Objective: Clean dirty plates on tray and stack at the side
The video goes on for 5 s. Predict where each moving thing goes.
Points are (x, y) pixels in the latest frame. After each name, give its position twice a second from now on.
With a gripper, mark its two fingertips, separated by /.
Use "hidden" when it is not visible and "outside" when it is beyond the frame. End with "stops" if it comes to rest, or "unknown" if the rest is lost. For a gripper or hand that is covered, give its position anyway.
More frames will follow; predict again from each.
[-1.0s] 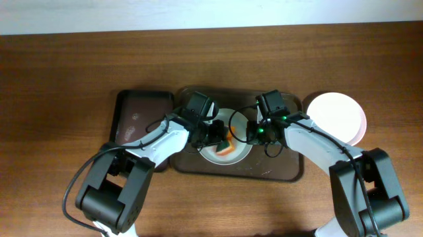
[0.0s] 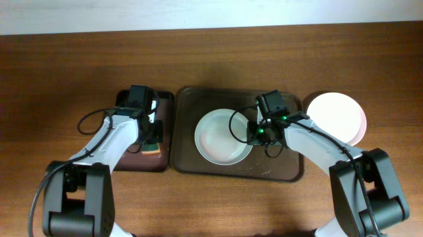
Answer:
green and orange sponge: (151, 141) (152, 138) (153, 130) (151, 132) stops
pale blue-white plate: (223, 136) (223, 136) (223, 136) (223, 136) (234, 126) (247, 107) (256, 94) (288, 95) (338, 111) (336, 118) (336, 118)
robot's left gripper: (150, 137)/(153, 137) (154, 132)/(154, 132) (144, 128)/(162, 127) (152, 138)/(152, 138) (138, 134)/(168, 134) (139, 135)/(169, 134) (139, 135)/(169, 134) (139, 135)/(169, 134) (139, 135)/(169, 134) (132, 126)/(162, 122) (110, 144)/(146, 139)
robot's right gripper: (252, 136)/(252, 136) (252, 136)/(252, 136) (252, 136)/(252, 136) (252, 136)/(252, 136) (254, 133)/(255, 133) (286, 99)/(286, 99) (274, 95)/(274, 95) (312, 99)/(312, 99) (371, 131)/(372, 132) (296, 115)/(321, 126) (300, 134)/(337, 134)

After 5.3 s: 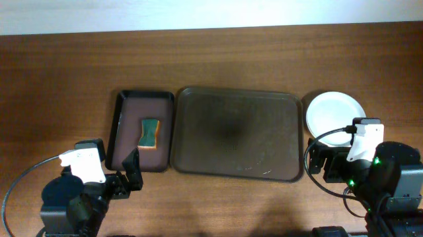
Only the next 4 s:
robot's left gripper: (97, 154)/(137, 151) (97, 155)/(137, 151) (97, 155)/(137, 151) (97, 155)/(137, 151) (96, 156)/(136, 152) (102, 147)/(138, 144) (107, 151)/(142, 149) stops
robot's right gripper: (310, 141)/(349, 140) (313, 142)/(353, 139) (291, 143)/(326, 138) (289, 146)/(323, 141) stops

